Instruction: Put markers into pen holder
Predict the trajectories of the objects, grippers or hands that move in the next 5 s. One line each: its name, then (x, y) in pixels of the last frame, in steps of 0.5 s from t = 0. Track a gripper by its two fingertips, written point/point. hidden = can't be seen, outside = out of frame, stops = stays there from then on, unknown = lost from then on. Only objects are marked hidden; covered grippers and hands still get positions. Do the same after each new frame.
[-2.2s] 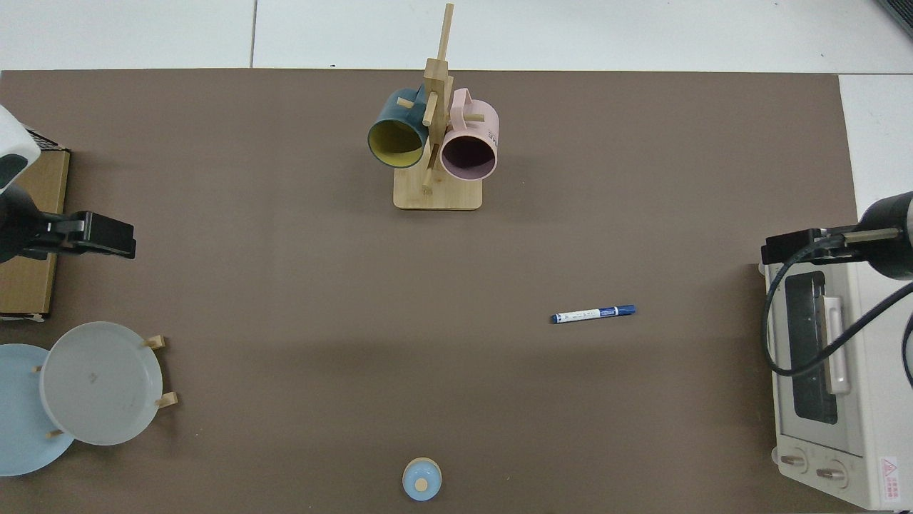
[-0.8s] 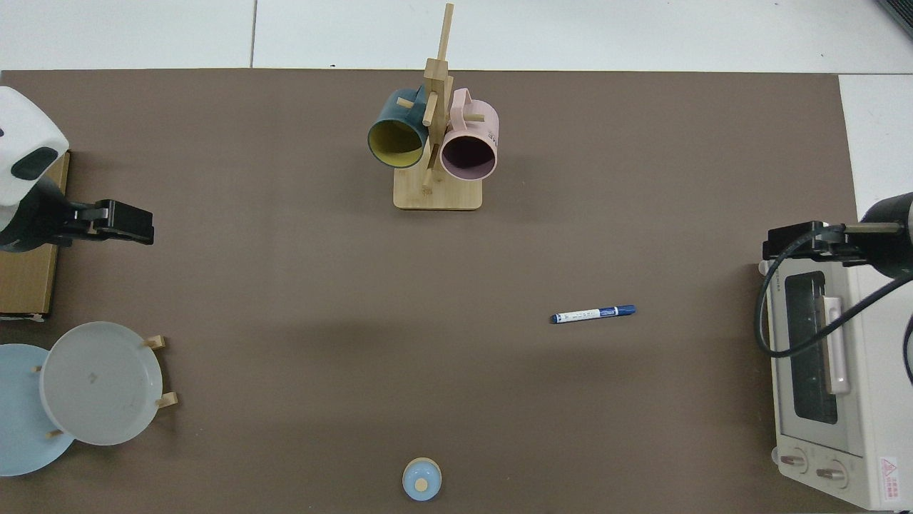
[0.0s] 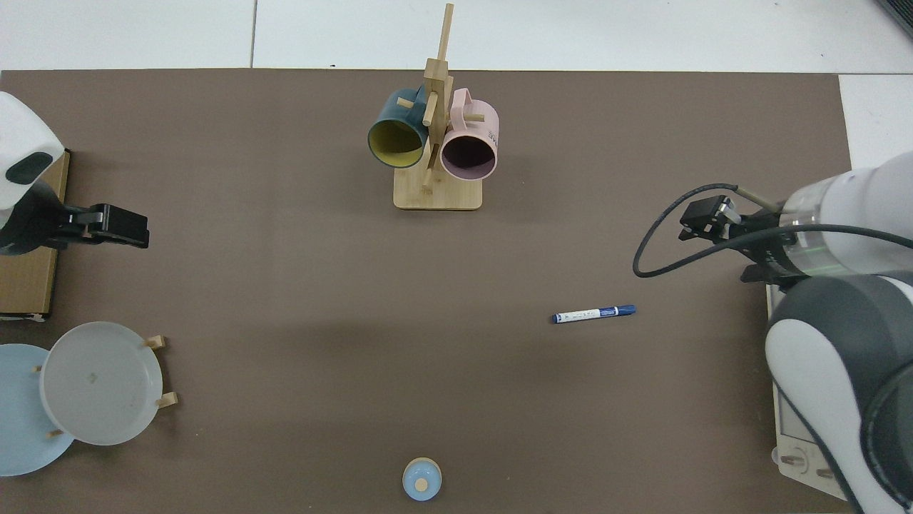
white marker with blue cap: (593, 313) (593, 313) (593, 313) (593, 313) (593, 313) (593, 313) (593, 313) (593, 316) (576, 313) (510, 299) (406, 293)
robot's left gripper: (143, 240)/(67, 242) (143, 268)/(68, 268) (149, 269)/(74, 267) (149, 271)/(74, 266) (155, 273)/(81, 262) (153, 283)/(87, 251) (147, 285)/(92, 236) (150, 287)/(100, 231) (151, 288)/(105, 230) (166, 292)/(132, 226) (225, 301)/(202, 229)
robot's right gripper: (741, 273)/(683, 235) (649, 293)/(620, 241) (630, 320)/(613, 269) (614, 325)/(606, 273) (617, 341)/(609, 291) (625, 346)/(615, 297) (622, 346)/(613, 297) (614, 323)/(611, 310) (597, 313)/(594, 305) (542, 292)/(538, 282) (429, 289)/(427, 278)

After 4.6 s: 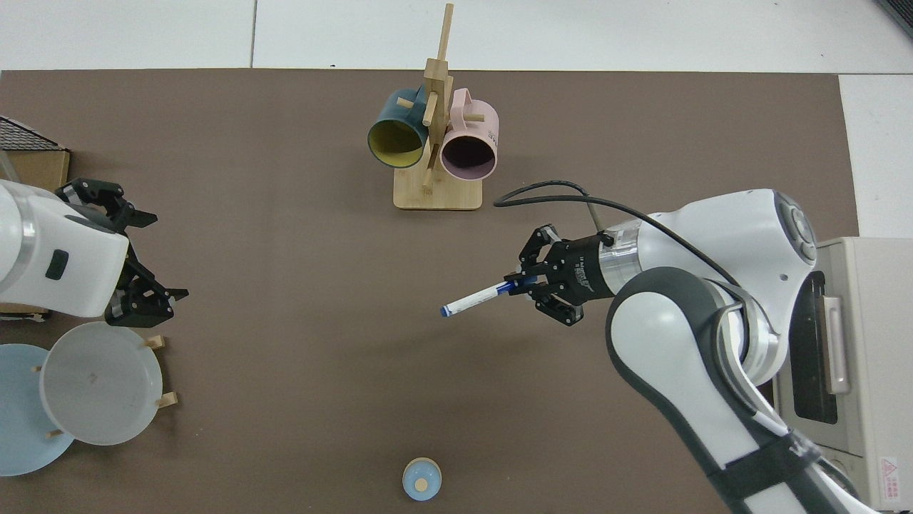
white marker with blue cap: (484, 296) (377, 292) (337, 287) (331, 288) (333, 290) (299, 285) (174, 267) hidden hidden hidden hidden
robot's left gripper: (182, 293)/(153, 224) (246, 307)/(228, 233) (281, 316)/(277, 244) (307, 308)/(307, 272) (306, 297)/(306, 283) (266, 299)/(266, 285) (122, 276)/(123, 262) outside outside outside outside
robot's right gripper: (508, 291)/(505, 281) (406, 292)/(404, 280) (375, 289)/(374, 278) (365, 293)/(364, 281) (364, 295)/(364, 280) (417, 305)/(397, 245) (578, 253)/(530, 215) (746, 222)/(676, 222) (839, 246)/(764, 249) stops

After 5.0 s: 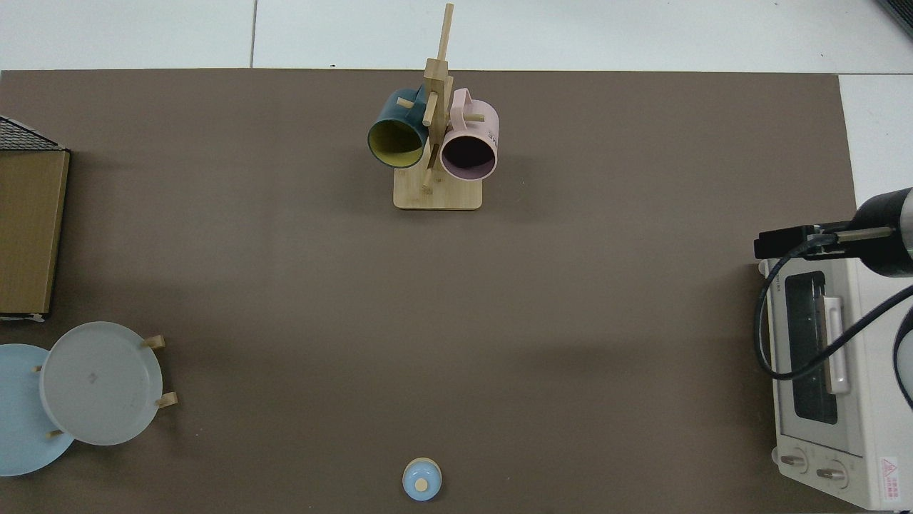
robot's left gripper: outside outside outside outside (11, 219)/outside (144, 193)/(136, 125) (169, 191)/(155, 121) (187, 219)/(132, 177) (186, 240)/(113, 230) (183, 246)/(104, 242) (173, 255)/(92, 253)

